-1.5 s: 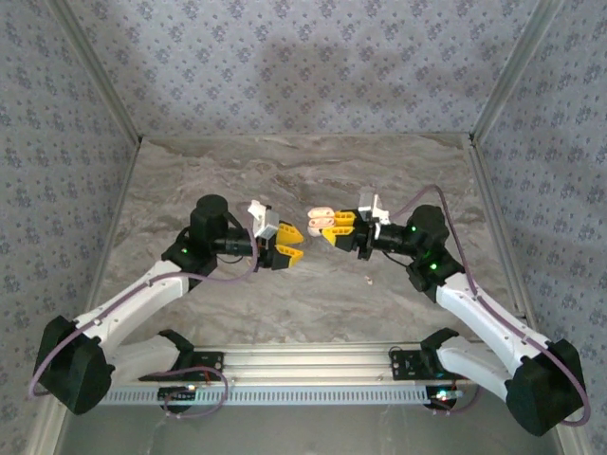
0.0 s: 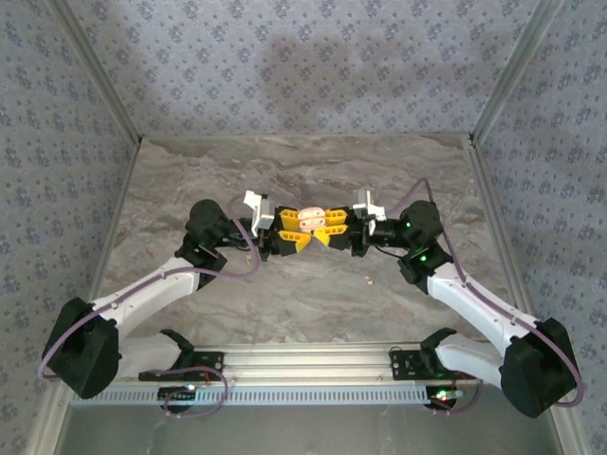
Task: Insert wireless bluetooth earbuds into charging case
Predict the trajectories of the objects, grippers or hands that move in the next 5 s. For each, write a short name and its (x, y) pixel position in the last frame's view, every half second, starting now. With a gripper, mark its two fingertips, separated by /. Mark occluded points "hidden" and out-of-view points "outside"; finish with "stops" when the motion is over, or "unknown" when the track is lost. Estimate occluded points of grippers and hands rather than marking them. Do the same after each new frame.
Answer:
pink earbud charging case: (312, 219) (303, 223) (293, 228) (287, 230) stops
robot's left gripper: (310, 222)/(310, 235) (308, 225)/(308, 231) (289, 226)/(290, 231) (281, 236)/(284, 240) stops
robot's right gripper: (317, 231)/(317, 224) (316, 235)/(317, 221) (329, 227)/(339, 211) (348, 256)/(360, 259) (347, 283)/(362, 288) (357, 282)/(371, 288) (356, 264)/(370, 270) (350, 278)/(363, 283) (351, 278)/(365, 283) (354, 269)/(367, 274) (358, 258)/(372, 259)

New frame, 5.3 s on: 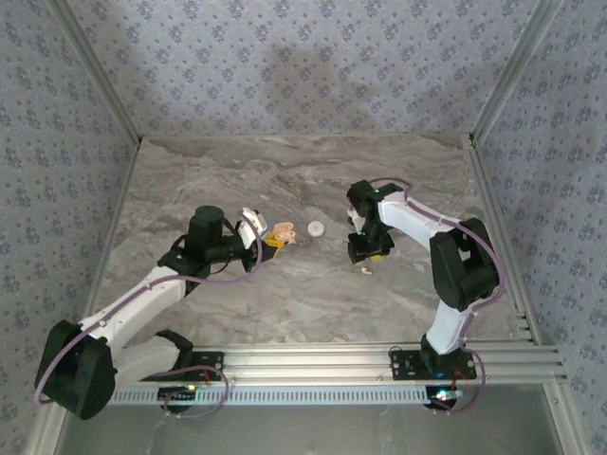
pink earbud charging case: (285, 231) (284, 232) (284, 232) (284, 232) (284, 232) (284, 232) (284, 232) (288, 227) (306, 227) stops
pink wireless earbud: (366, 271) (366, 271) (363, 272) (361, 271) (362, 271) (362, 272) (362, 272) (362, 264) hidden hidden (318, 218)
robot's left gripper: (279, 238)/(281, 242) (278, 238)/(280, 243) (278, 238)/(280, 243) (278, 238)/(280, 243) (278, 238)/(280, 243) (278, 238)/(280, 243) (278, 238)/(280, 243) (284, 232)/(286, 237) (302, 232)/(304, 237) stops
robot's right gripper: (357, 262)/(371, 258) (357, 275)/(373, 271) (355, 279)/(369, 277) (351, 275)/(365, 273) (357, 268)/(369, 263) (355, 274)/(364, 269) (356, 271)/(362, 268) (357, 259)/(363, 258) (344, 215)/(349, 216) (331, 205)/(335, 204) (316, 210)/(321, 210)

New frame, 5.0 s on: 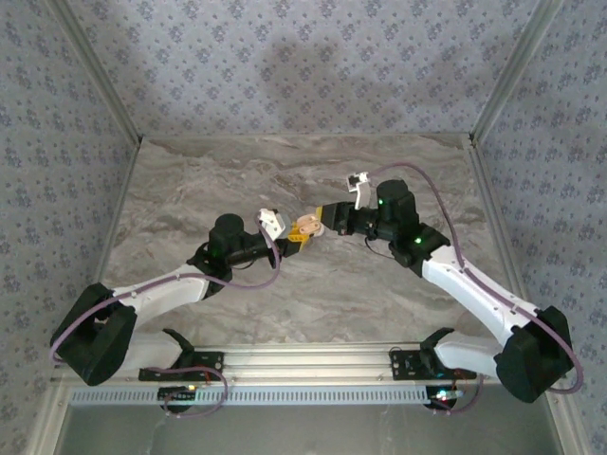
robot's right gripper: (316, 210)/(321, 210) (315, 216)/(319, 215) (315, 218)/(320, 218) (315, 220)/(325, 218) (324, 212)/(333, 211) (319, 213)/(326, 212) (319, 215)/(324, 214) (316, 225)/(320, 225) (322, 222)/(331, 221) (320, 211)/(328, 210) (316, 214)/(322, 214)

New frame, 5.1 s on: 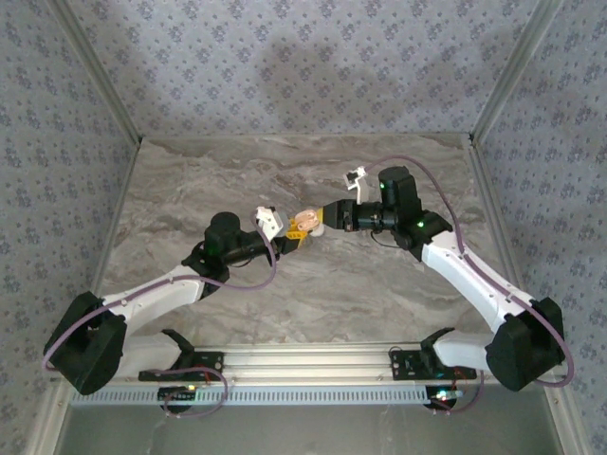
robot's right gripper: (316, 214)/(322, 214) (316, 215)/(321, 215) (316, 215)/(320, 215) (316, 216)/(319, 216) (316, 217)/(321, 216) (330, 220)/(337, 209) (325, 230)/(328, 219) (319, 225)/(320, 220) (318, 225)/(318, 223) (324, 227)/(326, 219) (319, 226)/(321, 219)

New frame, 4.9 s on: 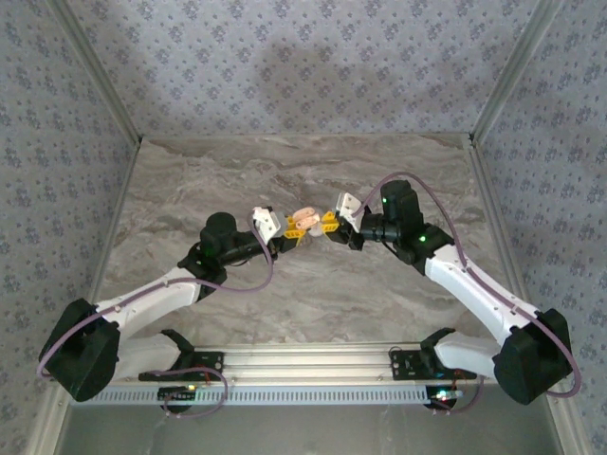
pink earbud charging case: (306, 219) (305, 218) (305, 219) (304, 219) (303, 220) (303, 220) (281, 207) (246, 207) (211, 209) stops
pink wireless earbud: (315, 219) (314, 219) (312, 220) (311, 221) (310, 222) (309, 222) (288, 207) (252, 207) (215, 208) stops
robot's left gripper: (301, 224)/(303, 229) (300, 224)/(303, 229) (300, 223)/(303, 228) (300, 225)/(303, 230) (299, 225)/(302, 230) (299, 226)/(302, 231) (277, 212)/(281, 216) (228, 209)/(232, 209) (211, 216)/(216, 215) stops
robot's right gripper: (320, 227)/(322, 220) (319, 223)/(320, 220) (314, 227)/(315, 226) (316, 224)/(317, 220) (316, 223)/(316, 221) (310, 226)/(311, 224) (307, 229)/(311, 218) (270, 218)/(277, 216) (246, 241)/(259, 240) (244, 254)/(256, 254) (245, 255)/(255, 254)

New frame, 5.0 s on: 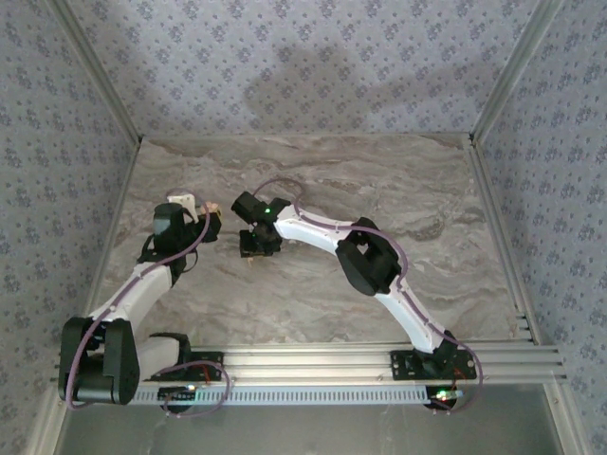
pink earbud charging case: (211, 209) (211, 209) (213, 209) (227, 211) (266, 225) (290, 233) (296, 234) stops
pink wireless earbud: (215, 208) (216, 208) (218, 209) (231, 210) (272, 225) (296, 235) hidden hidden hidden hidden hidden
pink wireless earbud: (250, 260) (249, 263) (273, 269) (305, 275) hidden hidden hidden (293, 233) stops
robot's left gripper: (211, 216)/(215, 215) (211, 216)/(215, 215) (213, 217)/(218, 216) (226, 219)/(230, 218) (265, 230)/(268, 232) (287, 240)/(290, 243) (295, 238)/(297, 242) (296, 234)/(298, 238) (297, 232)/(299, 236) stops
robot's right gripper: (245, 255)/(255, 254) (246, 258)/(253, 258) (269, 265)/(276, 264) (301, 269)/(308, 267) (312, 242)/(319, 240) (313, 217)/(319, 215) (298, 224)/(304, 221) (296, 224)/(303, 220) (295, 222)/(301, 219) (295, 221)/(301, 218) (300, 219)/(306, 215)

